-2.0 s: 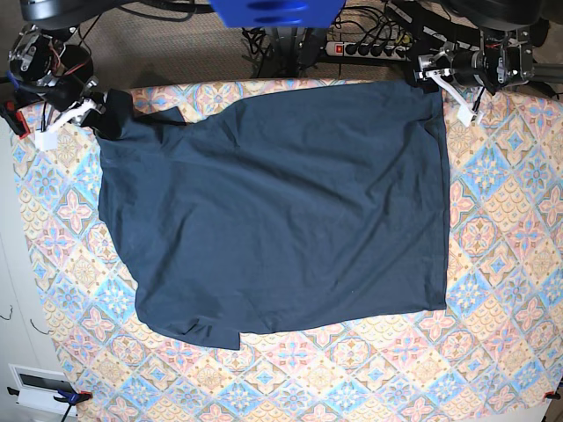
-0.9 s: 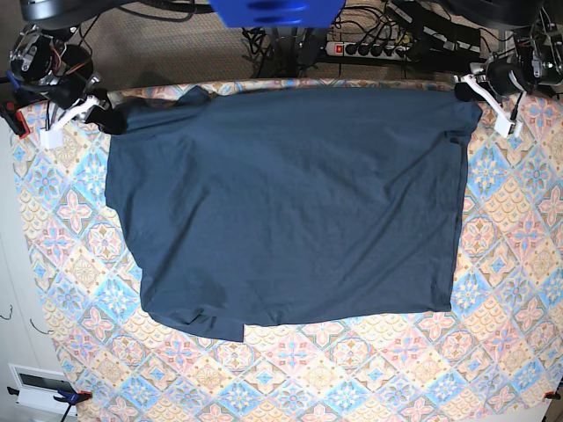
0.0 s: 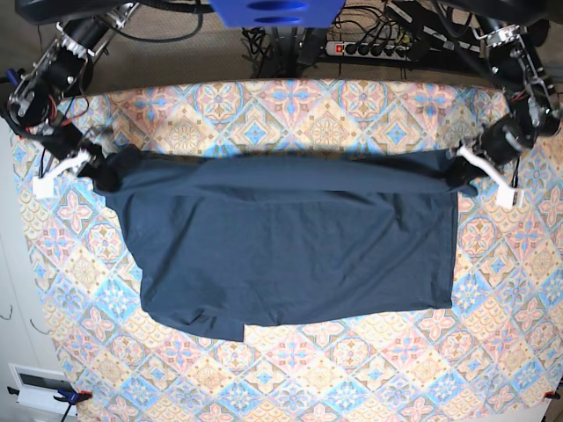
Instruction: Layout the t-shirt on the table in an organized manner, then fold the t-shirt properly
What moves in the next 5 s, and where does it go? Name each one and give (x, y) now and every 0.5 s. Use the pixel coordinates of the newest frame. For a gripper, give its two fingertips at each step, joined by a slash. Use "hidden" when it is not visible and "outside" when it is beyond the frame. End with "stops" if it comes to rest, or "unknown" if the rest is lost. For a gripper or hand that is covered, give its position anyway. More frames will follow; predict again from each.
dark blue t-shirt: (286, 240) (287, 244) (287, 245) (289, 245) (291, 245) (295, 244) (309, 240) (315, 233) (317, 216) (318, 199) (319, 187)
robot's left gripper: (449, 177)/(448, 177) (450, 223)/(450, 224) (447, 215)/(422, 217) (457, 165)/(432, 167) (433, 172)/(414, 180) (439, 179)/(438, 179) (449, 180)/(448, 180) (447, 177)/(446, 177) (456, 164)/(455, 164) (470, 148)/(470, 149) (473, 114)/(472, 114)
robot's right gripper: (120, 181)/(120, 181) (145, 214)/(144, 213) (135, 213)/(131, 209) (120, 173)/(114, 170) (120, 176)/(114, 173) (121, 174)/(113, 170) (157, 161)/(145, 155) (169, 157)/(160, 149) (147, 151)/(146, 150) (136, 129)/(135, 129) (137, 101)/(136, 101)

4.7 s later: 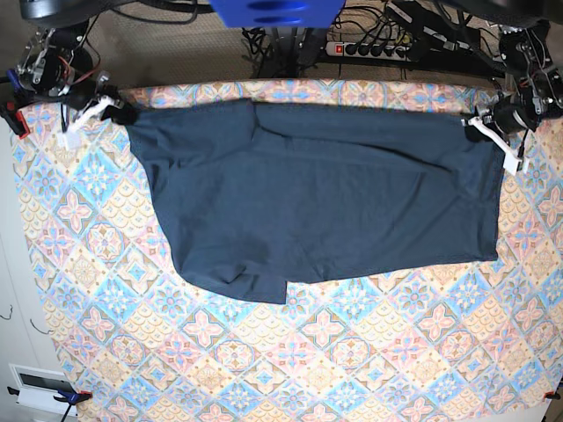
dark blue t-shirt: (318, 192) (319, 184) (320, 177) (320, 177) (320, 177) (320, 177) (319, 177) stops
robot's left gripper: (470, 133)/(469, 133) (474, 106)/(468, 108) (516, 109)/(495, 117) (536, 173)/(515, 185) (521, 222)/(497, 234) (503, 227)/(479, 237) (501, 231)/(477, 242) (480, 238)/(479, 238) (479, 235)/(477, 235) (478, 219)/(476, 219) (486, 218)/(485, 218)
robot's right gripper: (136, 113)/(135, 112) (137, 101)/(136, 101) (123, 114)/(113, 112) (119, 183)/(107, 182) (138, 213)/(124, 215) (141, 219)/(127, 220) (150, 217)/(136, 218) (148, 217)/(134, 218) (181, 245)/(167, 250) (177, 239)/(160, 245) (182, 233)/(166, 239)

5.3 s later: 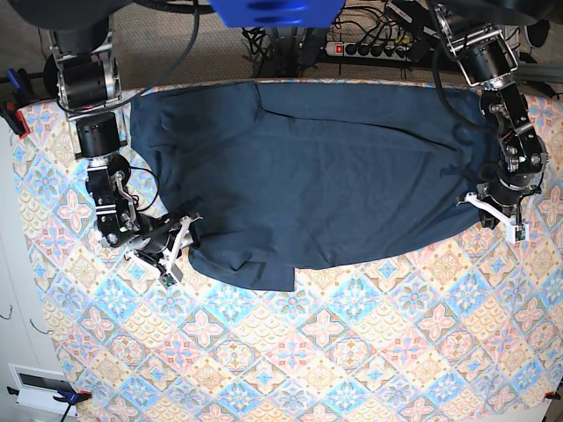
dark blue t-shirt: (315, 175) (315, 175) (314, 175) (314, 175) (314, 175) (313, 176) (311, 177) (299, 156) (304, 150) (296, 143) (287, 140)
robot's left gripper: (486, 218)/(484, 218) (486, 218)/(484, 218) (486, 218)/(484, 218) (486, 218)/(484, 218) (481, 217)/(479, 217) (480, 216)/(479, 216) (480, 217)/(478, 217) (510, 192)/(509, 193) (523, 169)/(522, 169) (515, 146)/(514, 147) (517, 149)/(500, 155)
robot's right gripper: (193, 235)/(177, 242) (183, 237)/(182, 237) (169, 251)/(168, 251) (181, 240)/(161, 247) (188, 234)/(172, 238) (189, 233)/(185, 234) (173, 248)/(172, 248) (150, 216)/(149, 217) (143, 201)/(142, 202) (139, 163)/(138, 164) (128, 168)/(112, 178)

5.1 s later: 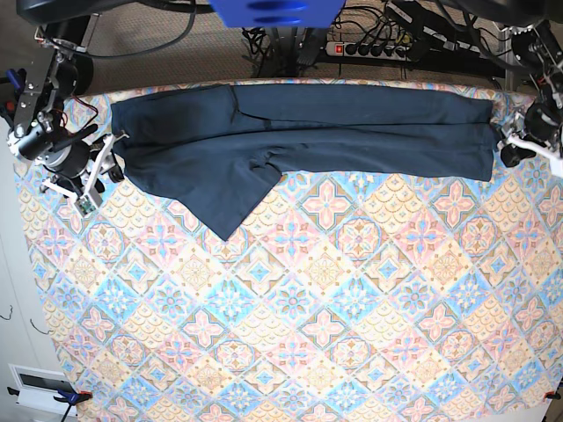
dark blue t-shirt: (286, 140) (286, 140) (286, 140) (286, 140) (286, 140) (286, 140) (286, 139) (290, 137) (299, 133) (304, 132) (304, 132)
robot's left gripper: (519, 150)/(504, 157) (518, 153)/(505, 161) (519, 157)/(505, 165) (519, 158)/(506, 166) (519, 157)/(505, 166) (518, 157)/(505, 166) (518, 157)/(505, 165) (518, 157)/(505, 165) (518, 158)/(505, 166) (519, 158)/(506, 166) (511, 145)/(494, 150)
robot's right gripper: (120, 169)/(104, 178) (169, 218)/(153, 230) (216, 208)/(203, 220) (213, 205)/(200, 215) (213, 209)/(200, 219) (204, 214)/(191, 221) (235, 197)/(222, 208) (214, 196)/(213, 196) (186, 157)/(185, 158) (172, 130)/(171, 130) (159, 120)/(147, 129)

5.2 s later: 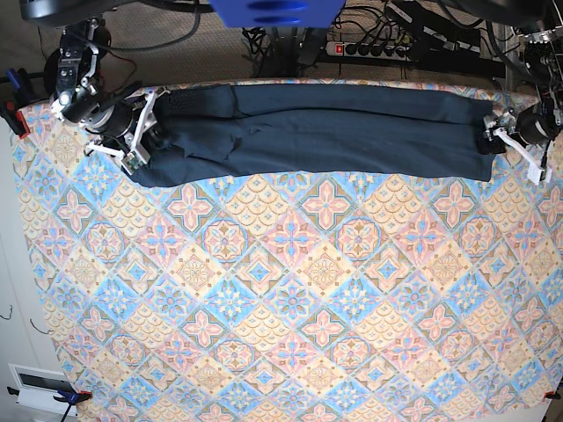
dark blue t-shirt: (304, 132) (304, 132) (315, 135) (317, 137) (318, 138) (309, 138) (301, 137) stops
robot's left gripper: (510, 139)/(479, 143) (487, 134)/(465, 136) (487, 143)/(485, 143) (514, 156)/(512, 156) (450, 138)/(448, 138) (387, 141)/(385, 140) (377, 132)/(363, 126) (459, 156)/(438, 153) (458, 150)/(437, 147) stops
robot's right gripper: (158, 127)/(145, 136) (158, 136)/(145, 144) (156, 141)/(144, 149) (160, 157)/(148, 166) (136, 162)/(123, 170) (119, 166)/(106, 172) (118, 166)/(104, 172) (139, 157)/(126, 163) (169, 126)/(147, 138) (186, 148)/(163, 161) (183, 146)/(160, 157)

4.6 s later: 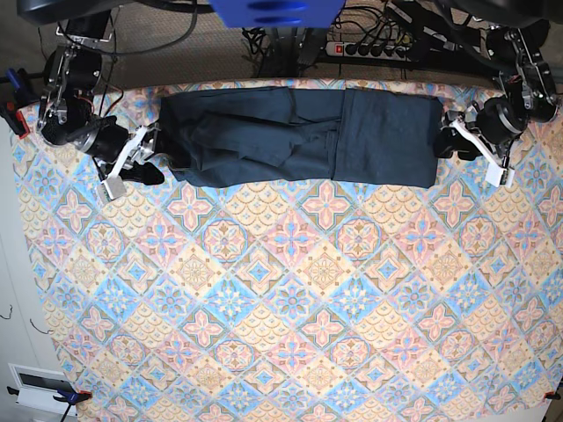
dark blue t-shirt: (299, 137) (299, 137) (301, 137) (300, 137) (294, 142) (282, 155) (270, 167) (269, 173) (274, 175) stops
robot's left gripper: (458, 150)/(437, 147) (458, 150)/(436, 147) (457, 149)/(436, 147) (457, 150)/(436, 147) (457, 156)/(439, 154) (454, 161)/(448, 161) (435, 142)/(434, 142) (417, 140)/(416, 140) (418, 139)/(418, 139) (416, 145)/(416, 145) (336, 161)/(323, 156)
robot's right gripper: (188, 153)/(165, 166) (180, 140)/(157, 150) (196, 129)/(172, 140) (208, 124)/(192, 133) (149, 139)/(146, 139) (133, 171)/(130, 171) (215, 176)/(212, 178) (268, 199)/(265, 202) (285, 151)/(276, 164) (284, 161)/(276, 178) (228, 190)/(215, 203)

